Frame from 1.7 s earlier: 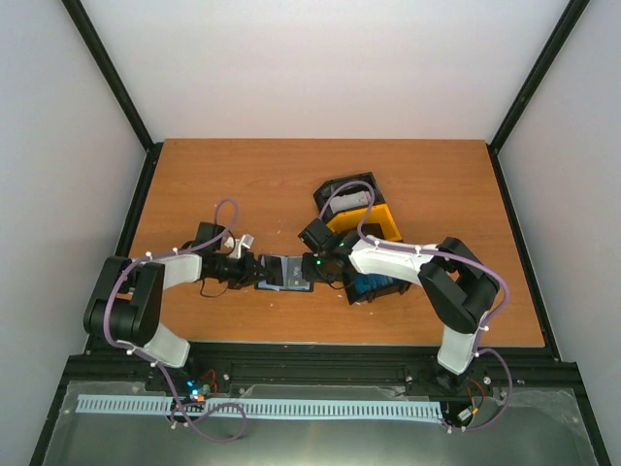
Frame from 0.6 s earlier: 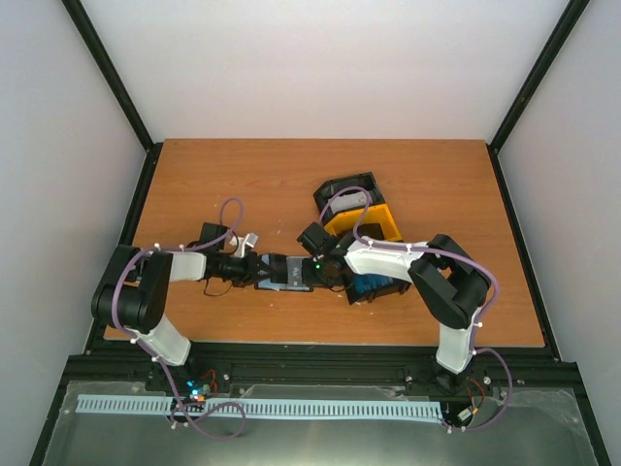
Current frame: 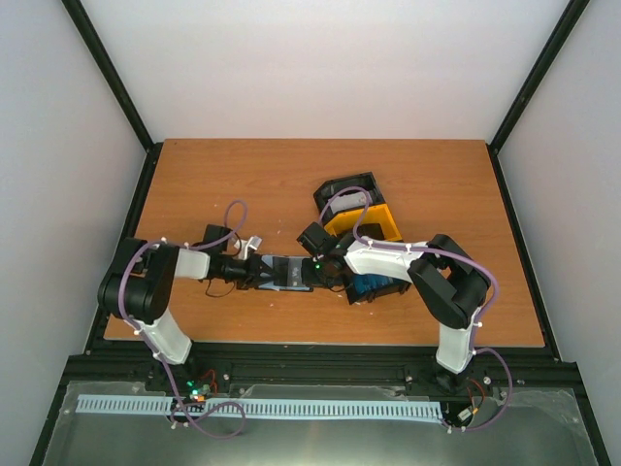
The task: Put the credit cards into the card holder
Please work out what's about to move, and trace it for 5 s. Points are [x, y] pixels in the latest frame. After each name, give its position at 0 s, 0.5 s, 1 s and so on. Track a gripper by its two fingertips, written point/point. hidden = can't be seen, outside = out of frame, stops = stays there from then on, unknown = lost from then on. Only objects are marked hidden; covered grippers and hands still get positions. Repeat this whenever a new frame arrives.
black credit card: [281, 271] [284, 271] [286, 271] [288, 271] [292, 271] [296, 272] [299, 273] stops
robot's left gripper: [279, 277]/[279, 277] [281, 275]/[286, 271] [277, 270]/[286, 266] [279, 270]/[285, 268] [287, 271]/[294, 269] [289, 272]/[298, 270] [281, 274]/[294, 271] [285, 277]/[293, 274] [293, 281]/[301, 280] [285, 266]/[300, 265] [254, 243]/[284, 240]
robot's right gripper: [307, 282]/[313, 283] [307, 282]/[313, 283] [307, 282]/[313, 283] [306, 282]/[313, 283] [307, 282]/[313, 282] [310, 280]/[316, 281] [312, 275]/[317, 276] [321, 281]/[323, 281] [319, 280]/[321, 281] [319, 274]/[325, 274] [314, 261]/[325, 261]

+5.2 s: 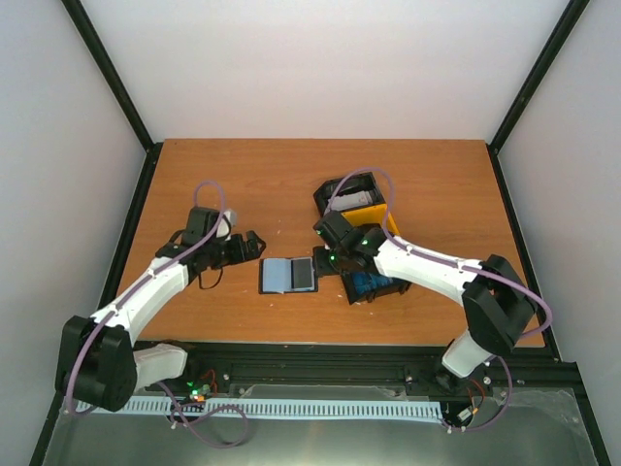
black card holder with clear sleeves: [288, 276] [288, 276] [288, 276] [288, 276] [288, 276] [288, 276] [288, 276] [289, 275] [290, 275] [296, 276] [305, 279]
robot's left gripper: [235, 253]/[265, 244] [231, 272]/[256, 258] [245, 285]/[265, 272] [255, 283]/[263, 277] [262, 280]/[266, 277] [264, 281]/[268, 278] [268, 277]/[273, 273] [280, 274]/[286, 269] [293, 270]/[300, 266] [312, 275]/[318, 274] [321, 269]/[327, 269]
robot's right gripper: [314, 264]/[326, 263] [319, 268]/[332, 265] [317, 276]/[331, 271] [307, 271]/[320, 267] [307, 275]/[317, 272] [307, 278]/[317, 275] [307, 278]/[317, 275] [307, 278]/[317, 275] [319, 266]/[330, 264] [333, 243]/[345, 243] [342, 249]/[354, 249]

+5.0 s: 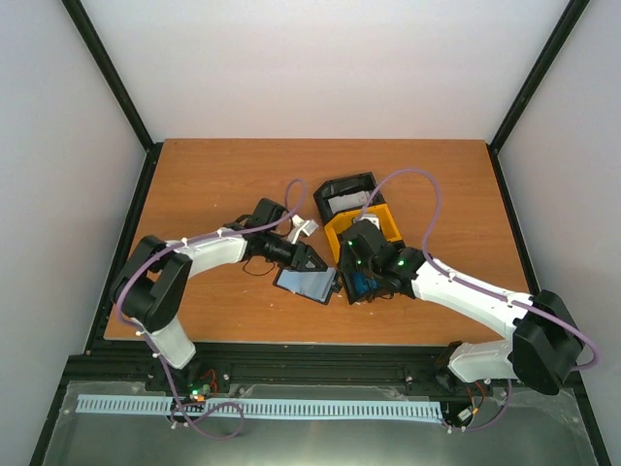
robot's left gripper: [321, 269]/[327, 269] [312, 269]/[319, 269] [310, 274]/[317, 274] [281, 253]/[297, 253] [269, 256]/[284, 255] stops
robot's right gripper: [342, 249]/[354, 250] [345, 253]/[357, 254] [353, 256]/[365, 257] [373, 250]/[389, 252] [379, 264]/[396, 264] [378, 266]/[395, 266] [380, 266]/[397, 265] [388, 264]/[400, 263] [383, 267]/[397, 266] [382, 263]/[395, 261] [393, 260]/[403, 258]

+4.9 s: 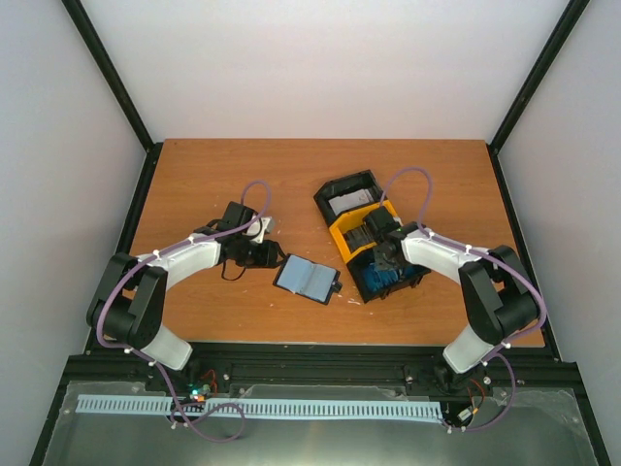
blue credit card: hidden hidden hidden hidden hidden hidden hidden hidden [372, 239] [340, 256] [320, 273]
robot's left gripper: [272, 260]/[286, 259] [272, 260]/[286, 260] [272, 260]/[286, 260] [272, 261]/[286, 260] [272, 261]/[286, 261] [272, 262]/[286, 261] [272, 262]/[286, 261] [271, 262]/[287, 260] [273, 263]/[290, 260] [275, 266]/[291, 262] [278, 273]/[285, 271]
robot's right gripper: [392, 260]/[401, 258] [391, 261]/[403, 258] [388, 258]/[398, 254] [395, 250]/[404, 247] [400, 247]/[408, 244] [409, 248]/[415, 246] [413, 253]/[415, 252] [414, 231]/[415, 231] [372, 235]/[373, 235] [345, 249]/[346, 249] [323, 266]/[323, 267]

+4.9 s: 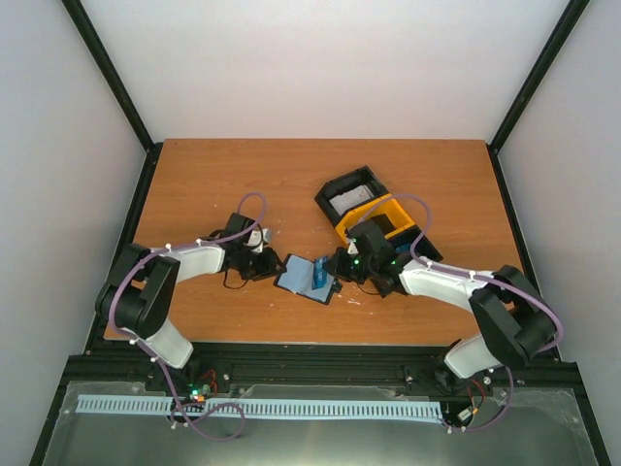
blue credit card: [320, 273] [319, 274] [314, 280] [309, 282] [304, 283] [301, 283] [301, 283] [301, 283] [299, 284] stops
robot's left gripper: [277, 272]/[285, 270] [284, 286]/[287, 285] [285, 288]/[288, 287] [285, 287]/[288, 286] [286, 287]/[288, 286] [285, 287]/[289, 286] [281, 279]/[288, 278] [281, 276]/[289, 274] [281, 271]/[290, 270] [277, 270]/[286, 268] [276, 272]/[285, 270]
robot's right gripper: [324, 266]/[325, 266] [324, 268]/[325, 269] [318, 274]/[319, 274] [311, 276]/[312, 277] [305, 279]/[306, 279] [303, 278]/[306, 279] [317, 270]/[330, 272] [344, 284]/[358, 275] [343, 283]/[351, 274] [336, 276]/[340, 272] [340, 266]/[351, 261]

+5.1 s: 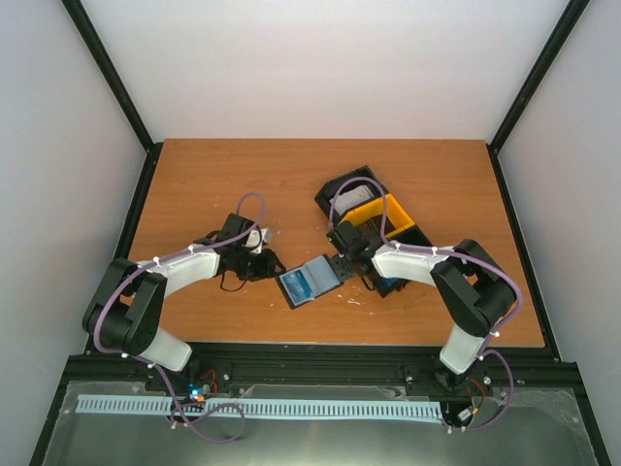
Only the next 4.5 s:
black card holder with clear sleeves: [309, 282] [312, 280] [311, 280] [296, 288] [285, 293] [281, 295] stops
robot's left gripper: [275, 272]/[284, 270] [274, 274]/[283, 272] [273, 277]/[282, 275] [262, 288]/[274, 283] [254, 295]/[264, 290] [237, 287]/[245, 281] [233, 280]/[244, 273] [250, 276]/[262, 269] [259, 296]/[273, 289] [266, 293]/[270, 290]
robot's right gripper: [341, 264]/[350, 260] [338, 258]/[348, 255] [343, 258]/[344, 257] [317, 261]/[317, 261] [281, 278]/[282, 278] [256, 292]/[258, 291] [254, 280]/[265, 278] [279, 280]/[294, 278] [287, 292]/[303, 290] [280, 292]/[294, 291]

